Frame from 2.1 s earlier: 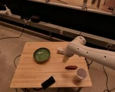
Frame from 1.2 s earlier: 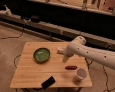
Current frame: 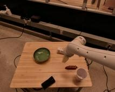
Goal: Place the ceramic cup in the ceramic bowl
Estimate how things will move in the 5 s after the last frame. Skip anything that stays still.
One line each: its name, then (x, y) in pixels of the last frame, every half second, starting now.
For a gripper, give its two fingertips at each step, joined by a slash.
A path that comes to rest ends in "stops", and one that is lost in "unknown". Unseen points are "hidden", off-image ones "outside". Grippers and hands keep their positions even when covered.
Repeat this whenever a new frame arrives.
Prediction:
robot's right gripper: (64, 61)/(67, 49) (64, 61)/(67, 49) (64, 61)/(67, 49) (64, 61)/(67, 49) (64, 61)/(67, 49) (64, 61)/(67, 49) (65, 61)/(69, 49) (72, 60)/(80, 51) (75, 63)/(83, 55) (78, 65)/(86, 57) (82, 68)/(90, 60)

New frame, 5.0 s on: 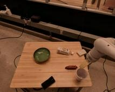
white ceramic cup: (82, 74) (81, 74) (82, 74) (82, 74) (81, 74) (80, 73) (79, 71) (78, 62) (77, 55) (73, 53) (67, 50)
robot's right gripper: (82, 68)/(90, 60) (85, 70)/(93, 64) (83, 72)/(91, 65) (81, 74)/(88, 66) (79, 74)/(84, 70) (80, 73)/(80, 73) (81, 70)/(81, 70) (80, 58)/(80, 58) (79, 55)/(80, 55) (79, 55)/(80, 55) (68, 49)/(68, 48)

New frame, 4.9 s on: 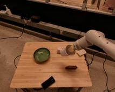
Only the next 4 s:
white ceramic cup: (68, 50) (61, 46) (54, 44) (47, 47) (43, 50) (42, 51) (42, 51) (42, 52) (43, 52)
robot's right gripper: (70, 50)/(70, 50) (62, 46)/(63, 45) (56, 45)/(56, 44) (47, 46)/(48, 46) (45, 49)/(45, 49) (44, 51)/(46, 49) (42, 53)/(48, 48) (42, 53)/(49, 47) (42, 50)/(49, 45)

